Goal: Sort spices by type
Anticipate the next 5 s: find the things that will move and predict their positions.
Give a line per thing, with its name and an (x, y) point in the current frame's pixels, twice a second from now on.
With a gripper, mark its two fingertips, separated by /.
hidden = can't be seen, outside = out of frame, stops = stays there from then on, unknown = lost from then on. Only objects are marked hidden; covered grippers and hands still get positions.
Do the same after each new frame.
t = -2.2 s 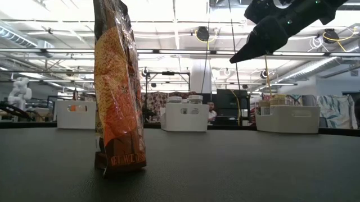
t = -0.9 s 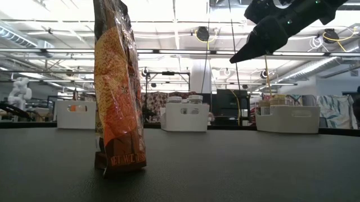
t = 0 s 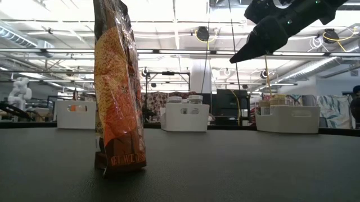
orange and brown taco mix packet: hidden (15, 66) (60, 49) (73, 31) (79, 41) (80, 47) (82, 55) (87, 62) (93, 66) (90, 67) (88, 68)
left gripper: outside (15, 35)/(18, 35) (63, 32)/(65, 31) (71, 19)/(73, 17) (78, 30)/(80, 29) (79, 36)/(81, 35) (81, 45)/(82, 44) (86, 53)/(87, 52) (91, 56)/(93, 55) (89, 57)/(91, 56) (87, 58)/(89, 57)

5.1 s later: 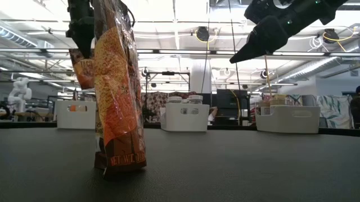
orange and brown taco mix packet: (88, 68) (96, 77) (94, 87) (85, 95) (84, 102) (84, 106) stops
left gripper: (87, 58)/(88, 57) (94, 68)/(95, 66) (92, 78)/(94, 76) (87, 88)/(88, 86) (88, 94)/(89, 93) (87, 97)/(89, 95) (83, 93)/(93, 96) (89, 75)/(106, 78) (91, 46)/(111, 50) outside outside

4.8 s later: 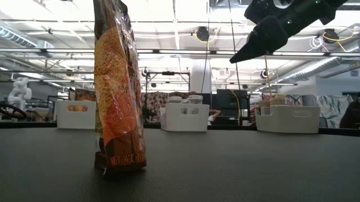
orange and brown taco mix packet: (118, 86) (118, 86) (117, 86) (116, 86) (115, 79) (114, 62) (113, 45) (108, 41) (96, 57) (89, 79) (88, 94)
left gripper: outside outside outside outside (98, 39)/(147, 46) (103, 30)/(135, 35) (109, 22)/(123, 23) (111, 26)/(114, 25) (107, 50)/(109, 49) (103, 75)/(105, 74) (102, 90)/(104, 89)
right gripper: (229, 60)/(231, 63) (229, 60)/(231, 63) (229, 60)/(231, 63) (229, 60)/(231, 63) (229, 61)/(231, 63) (229, 61)/(231, 63) (229, 61)/(231, 63) (230, 61)/(231, 63) (230, 61)/(232, 63) (232, 64)/(234, 67) (233, 68)/(235, 71)

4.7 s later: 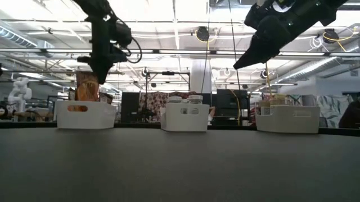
orange and brown taco mix packet: (87, 90) (88, 96) (90, 103) (90, 106) stops
left gripper: (101, 85)/(103, 84) (103, 93)/(105, 92) (105, 102)/(107, 101) (110, 92)/(114, 89) (117, 70)/(124, 64) (116, 49)/(126, 42) (104, 31)/(114, 24) (92, 14)/(103, 7) outside outside outside
right gripper: (233, 66)/(235, 69) (233, 70)/(234, 73) (232, 74)/(234, 76) (233, 66)/(235, 69) (236, 51)/(238, 54) (241, 38)/(243, 41) (249, 28)/(251, 31) (258, 18)/(260, 21) (264, 17)/(266, 20) (269, 23)/(271, 25) (274, 28)/(276, 31)

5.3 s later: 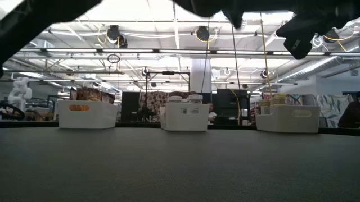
orange and brown taco mix packet: hidden hidden hidden hidden hidden hidden (126, 28) (111, 63) (102, 89) (102, 103) (101, 108)
left gripper: outside outside outside outside outside outside (123, 10)/(125, 9) (113, 47)/(115, 46) (103, 72)/(106, 72) (103, 88)/(105, 88) (103, 99)/(108, 98)
right gripper: (276, 33)/(277, 35) (276, 34)/(278, 36) (277, 35)/(278, 38) (277, 35)/(278, 38) (277, 36)/(278, 39) (277, 38)/(278, 40) (255, 40)/(257, 43) (245, 47)/(247, 50) (238, 50)/(240, 53) (239, 45)/(241, 48) (240, 44)/(242, 47)

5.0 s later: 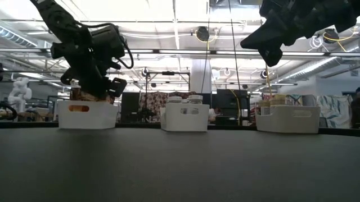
left gripper: (103, 99)/(108, 98) (98, 86)/(111, 89) (115, 49)/(129, 45) (112, 20)/(120, 19) (99, 10)/(106, 18) (91, 14)/(98, 28) (88, 19)/(96, 33) (70, 13)/(88, 29) (89, 50)/(97, 61) stops
right gripper: (240, 44)/(242, 47) (240, 44)/(242, 47) (231, 7)/(233, 10) (242, 10)/(243, 13) (251, 30)/(253, 33) (259, 55)/(260, 58) (265, 76)/(267, 79) (267, 81)/(268, 85) (270, 91)/(272, 94) stops

